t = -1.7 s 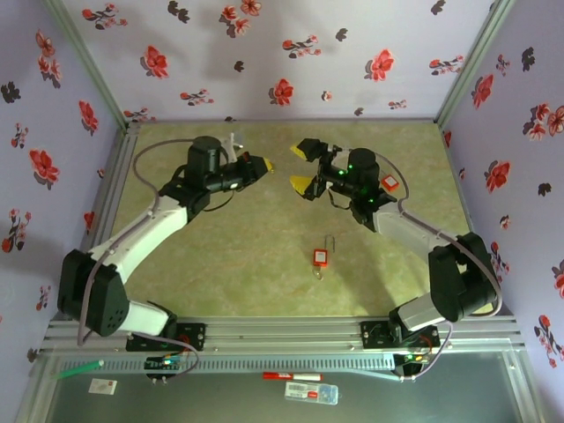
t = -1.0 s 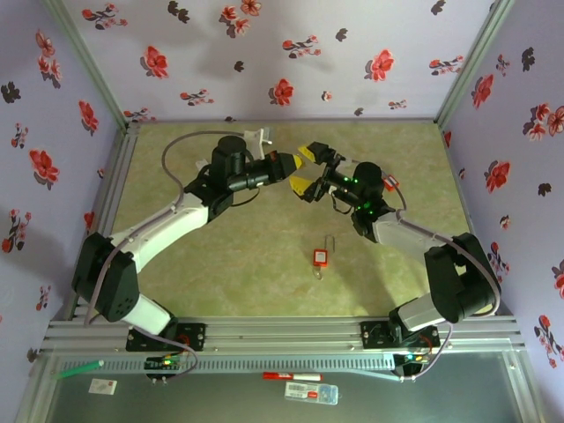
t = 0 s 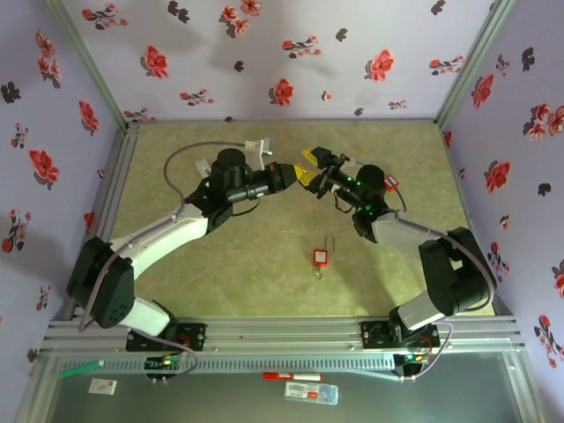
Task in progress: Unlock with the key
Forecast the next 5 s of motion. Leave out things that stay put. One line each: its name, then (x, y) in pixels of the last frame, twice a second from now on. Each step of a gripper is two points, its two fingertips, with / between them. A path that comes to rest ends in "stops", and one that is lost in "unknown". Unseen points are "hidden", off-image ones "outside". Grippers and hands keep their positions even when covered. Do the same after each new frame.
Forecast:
small metal key with ring: (305, 172) (302, 173) (308, 164) (318, 152) (319, 152) (320, 152) (321, 152) (319, 155) (307, 154) (291, 150) (285, 151)
robot's left gripper: (302, 171)/(302, 171) (301, 174)/(301, 174) (287, 182)/(297, 177) (305, 169)/(315, 160) (318, 159)/(323, 152) (323, 158)/(323, 156) (323, 158)/(323, 157) (323, 163)/(323, 162) (300, 157)/(300, 157) (283, 153)/(284, 153) (281, 156)/(282, 155)
robot's right gripper: (304, 152)/(298, 166) (304, 157)/(303, 160) (310, 157)/(310, 157) (319, 137)/(319, 137) (319, 142)/(319, 143) (319, 143)/(319, 143) (319, 142)/(319, 143) (331, 135)/(341, 148) (369, 163)/(392, 172) (377, 186)/(399, 181) (378, 187)/(399, 181)

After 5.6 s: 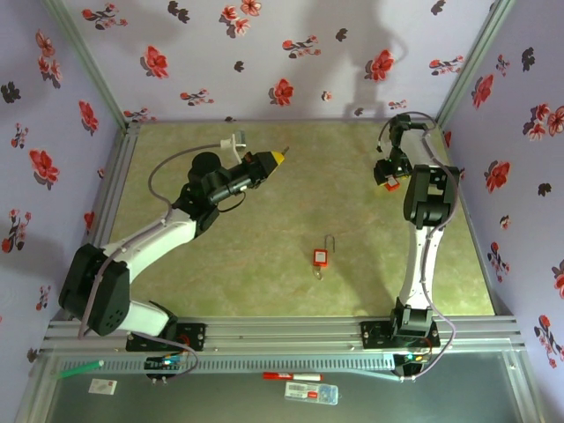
small metal key with ring: (285, 152) (285, 152) (285, 152) (292, 150) (298, 148) (304, 151) (308, 160) stops
red padlock with white label: (389, 182) (390, 182) (389, 182) (380, 165) (371, 149) (354, 140) (325, 143) (321, 147) (317, 151) stops
robot's left gripper: (282, 157)/(282, 156) (282, 158)/(282, 157) (282, 158)/(282, 157) (282, 158)/(282, 158) (294, 150)/(294, 150) (305, 156)/(306, 156) (305, 165)/(306, 165) (305, 164)/(306, 164) stops
robot's right gripper: (382, 183)/(398, 179) (382, 186)/(396, 183) (384, 186)/(396, 185) (384, 187)/(394, 186) (376, 150)/(384, 157) (342, 128)/(345, 138) (320, 134)/(322, 144) (316, 139)/(317, 150) (312, 143)/(314, 153) stops

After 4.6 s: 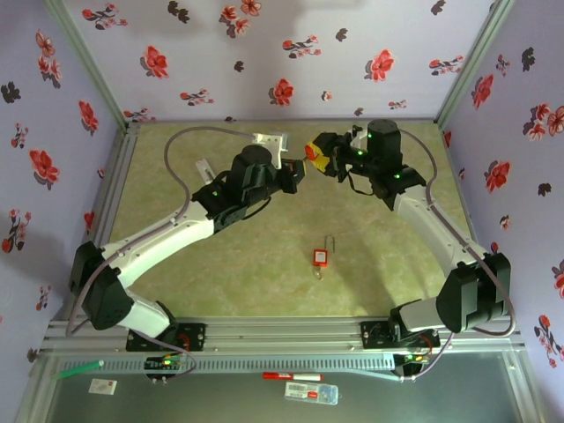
robot's right gripper: (309, 145)/(311, 155) (308, 145)/(310, 156) (307, 146)/(308, 157) (309, 143)/(309, 154) (307, 144)/(307, 155) (302, 148)/(301, 159) (300, 150)/(299, 161) (303, 150)/(303, 161) stops

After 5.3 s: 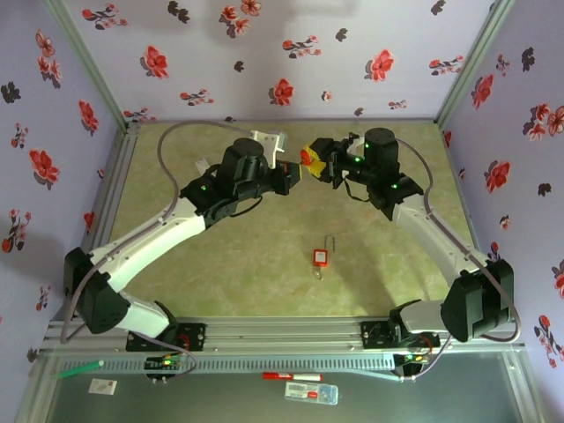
small metal key with ring: (300, 164) (301, 164) (303, 164) (304, 165) (300, 168) (293, 174) (291, 175) (292, 177) stops
red padlock with white label: (310, 157) (311, 156) (312, 156) (312, 157) (308, 161) (302, 167) (302, 170) stops
robot's left gripper: (301, 168)/(302, 168) (303, 167)/(304, 168) (305, 167)/(306, 167) (304, 167)/(305, 168) (300, 172)/(301, 172) (291, 176)/(292, 176) (288, 179)/(289, 179) (293, 179)/(294, 179) (292, 185)/(293, 185) stops
robot's right gripper: (304, 150)/(305, 161) (305, 150)/(306, 161) (307, 149)/(307, 160) (308, 150)/(309, 161) (304, 154)/(306, 164) (298, 158)/(300, 168) (298, 165)/(300, 176) stops

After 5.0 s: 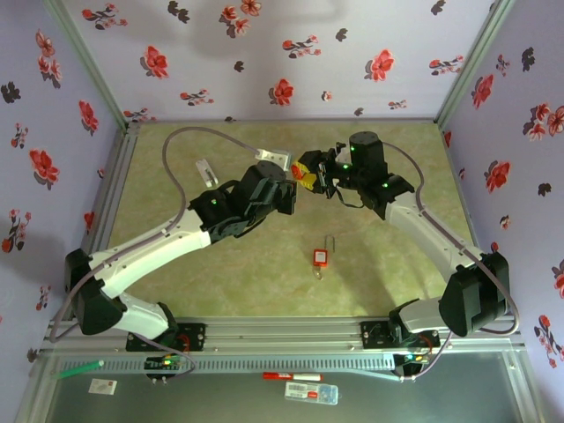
small metal key with ring: (294, 180) (292, 181) (291, 181) (290, 180) (289, 177) (292, 172) (293, 166) (294, 162) (296, 160) (300, 155) (297, 160)
red padlock with white label: (300, 171) (299, 172) (298, 173) (296, 174) (295, 173) (298, 167) (301, 162) (302, 159) (304, 156) (308, 153) (305, 159)
robot's left gripper: (292, 184)/(293, 184) (287, 184)/(288, 185) (287, 183)/(288, 183) (286, 182)/(287, 183) (286, 180)/(287, 181) (291, 177)/(292, 177) (291, 166)/(292, 166) (297, 167)/(297, 167) (295, 160)/(296, 161) (302, 152)/(303, 152) (300, 159)/(301, 159)
robot's right gripper: (296, 164)/(299, 175) (295, 165)/(297, 176) (292, 167)/(295, 177) (291, 167)/(294, 178) (290, 167)/(293, 177) (292, 163)/(295, 173) (294, 154)/(294, 165) (298, 155)/(300, 165) (298, 151)/(298, 162) (304, 144)/(302, 155) (299, 154)/(300, 165)

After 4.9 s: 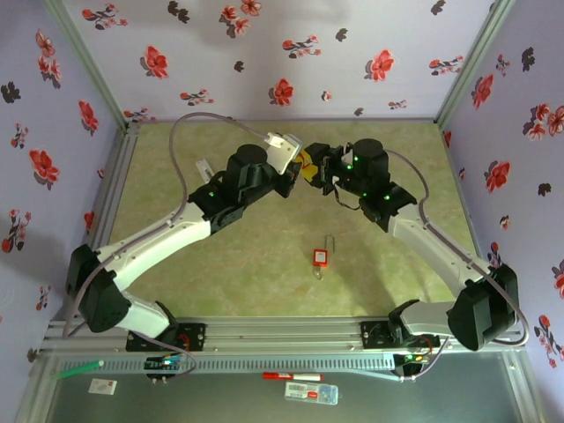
small metal key with ring: (297, 160) (297, 160) (294, 174) (294, 193) (303, 209) (309, 221) (314, 229) (315, 227) (311, 216) (304, 200) (303, 197)
red padlock with white label: (305, 160) (305, 159) (303, 172) (302, 186) (306, 196) (306, 206) (308, 212) (308, 210) (302, 199) (292, 182) (291, 179)
robot's left gripper: (300, 158)/(301, 159) (303, 157)/(303, 158) (296, 169)/(307, 175) (276, 178)/(290, 182) (257, 165)/(272, 157) (288, 179)/(301, 169) (308, 197)/(315, 190) (310, 201)/(311, 201) (298, 187)/(299, 186) (288, 167)/(289, 166) (287, 164)/(288, 163)
robot's right gripper: (299, 154)/(299, 165) (300, 152)/(301, 164) (298, 166)/(300, 177) (297, 182)/(301, 193) (300, 195)/(307, 202) (298, 214)/(308, 215) (303, 217)/(313, 216) (306, 219)/(316, 217) (306, 192)/(321, 199) (310, 194)/(314, 204) (307, 188)/(309, 195)

